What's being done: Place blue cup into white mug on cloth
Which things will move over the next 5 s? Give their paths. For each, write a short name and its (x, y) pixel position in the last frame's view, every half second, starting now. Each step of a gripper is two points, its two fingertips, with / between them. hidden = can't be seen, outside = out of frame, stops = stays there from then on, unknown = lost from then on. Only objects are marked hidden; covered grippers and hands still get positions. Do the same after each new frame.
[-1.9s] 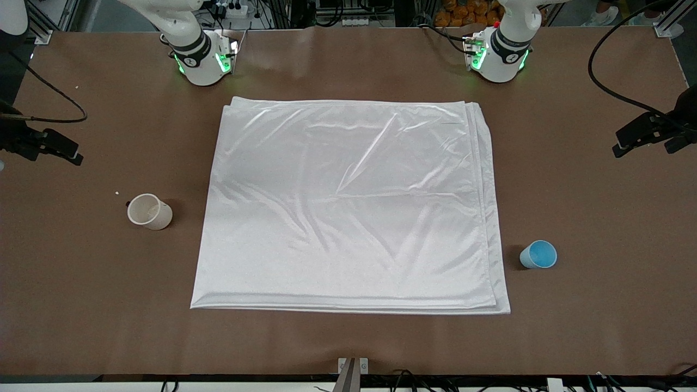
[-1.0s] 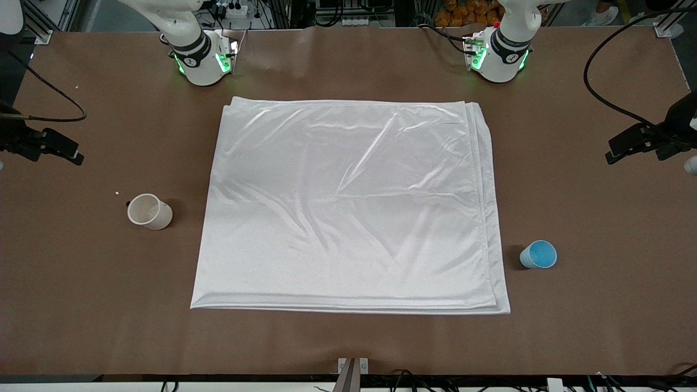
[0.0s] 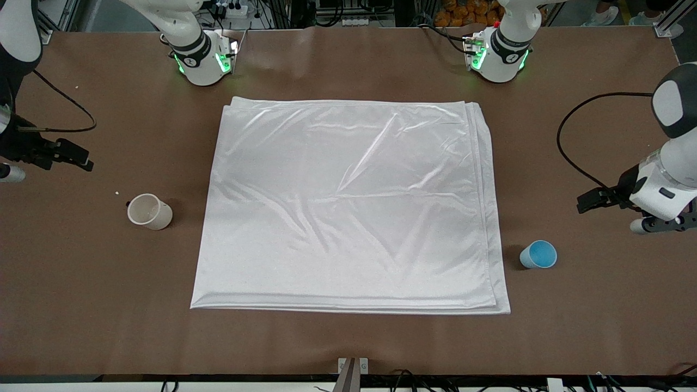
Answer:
white mug: (149, 211) (149, 211) (149, 211) (149, 211) (149, 211) (149, 211) (149, 211) (149, 211) (148, 212) (134, 212) (154, 216)
blue cup: (538, 255) (538, 255) (538, 255) (538, 255) (538, 255) (538, 255) (538, 252) (537, 251) (539, 244) (547, 228) (547, 219)
left gripper: (90, 170)/(88, 155) (97, 170)/(93, 155) (105, 172)/(100, 159) (114, 185)/(111, 172) (122, 194)/(121, 181) (127, 202)/(130, 187) (128, 206)/(134, 194) (128, 205)/(132, 199) (126, 205)/(129, 201) (111, 206)/(114, 201) (129, 212)/(132, 207)
right gripper: (579, 211)/(578, 199) (563, 229)/(562, 218) (551, 243)/(550, 234) (546, 250)/(546, 242) (540, 254)/(540, 246) (537, 254)/(541, 246) (540, 251)/(544, 244) (541, 250)/(544, 243) (543, 243)/(546, 236) (553, 226)/(555, 219) (554, 217)/(556, 209)

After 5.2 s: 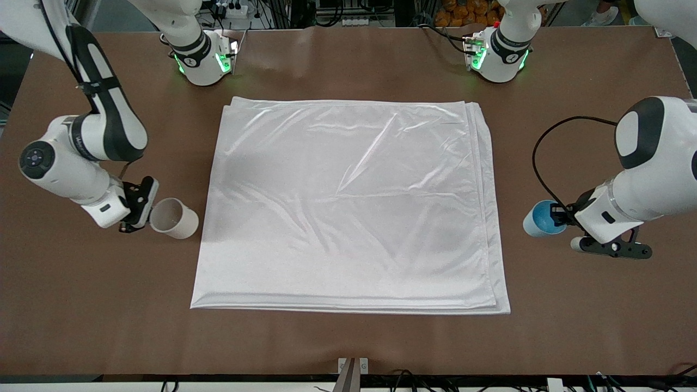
white mug: (173, 218) (244, 205) (295, 189) (331, 183) (343, 184) stops
blue cup: (544, 219) (542, 214) (535, 208) (529, 206) (521, 204) (504, 200) (473, 190) (417, 172) (359, 171) (340, 179) (339, 185)
left gripper: (148, 216)/(150, 210) (223, 206)/(225, 200) (274, 190)/(276, 184) (311, 184)/(314, 179) (323, 183)/(326, 177) (318, 188)/(320, 183) (299, 197)/(303, 183) (265, 199)/(268, 186) (212, 173)/(218, 165) (144, 147)/(153, 145) (128, 117)/(128, 98)
right gripper: (551, 217)/(553, 209) (548, 212)/(551, 205) (541, 205)/(544, 198) (535, 201)/(538, 194) (526, 199)/(529, 192) (509, 196)/(512, 188) (474, 184)/(479, 177) (415, 166)/(419, 160) (356, 166)/(361, 161) (337, 176)/(343, 170) (335, 181)/(341, 176)

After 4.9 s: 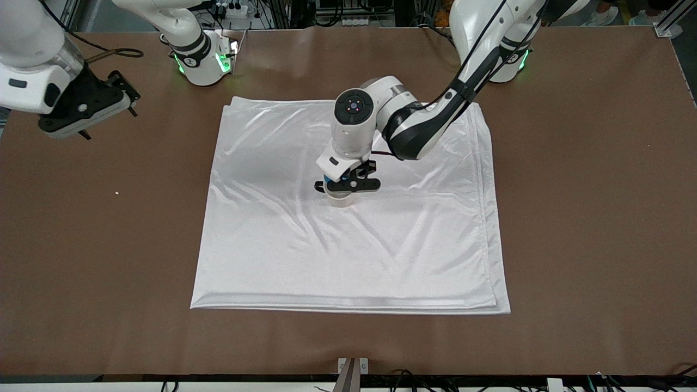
left gripper: (135, 115)/(135, 97) (105, 124)/(103, 106) (98, 142)/(95, 125) (103, 152)/(100, 135) (95, 166)/(93, 149) stops
right gripper: (335, 181)/(341, 175) (335, 183)/(341, 177) (332, 183)/(341, 178) (330, 188)/(343, 181) (368, 202)/(374, 191) (418, 214)/(423, 201) (453, 218)/(458, 204) (505, 223)/(507, 207) (548, 218)/(547, 201) (572, 207)/(572, 191) (581, 193)/(581, 176)

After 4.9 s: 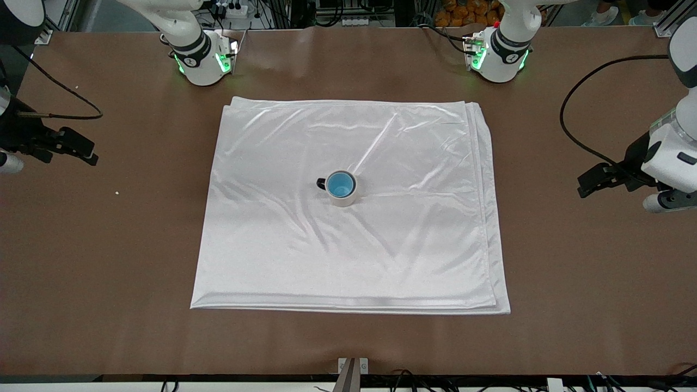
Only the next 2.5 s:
right gripper: (580, 196)/(580, 180) (585, 181)/(584, 163) (587, 170)/(587, 151) (587, 164)/(587, 145) stops

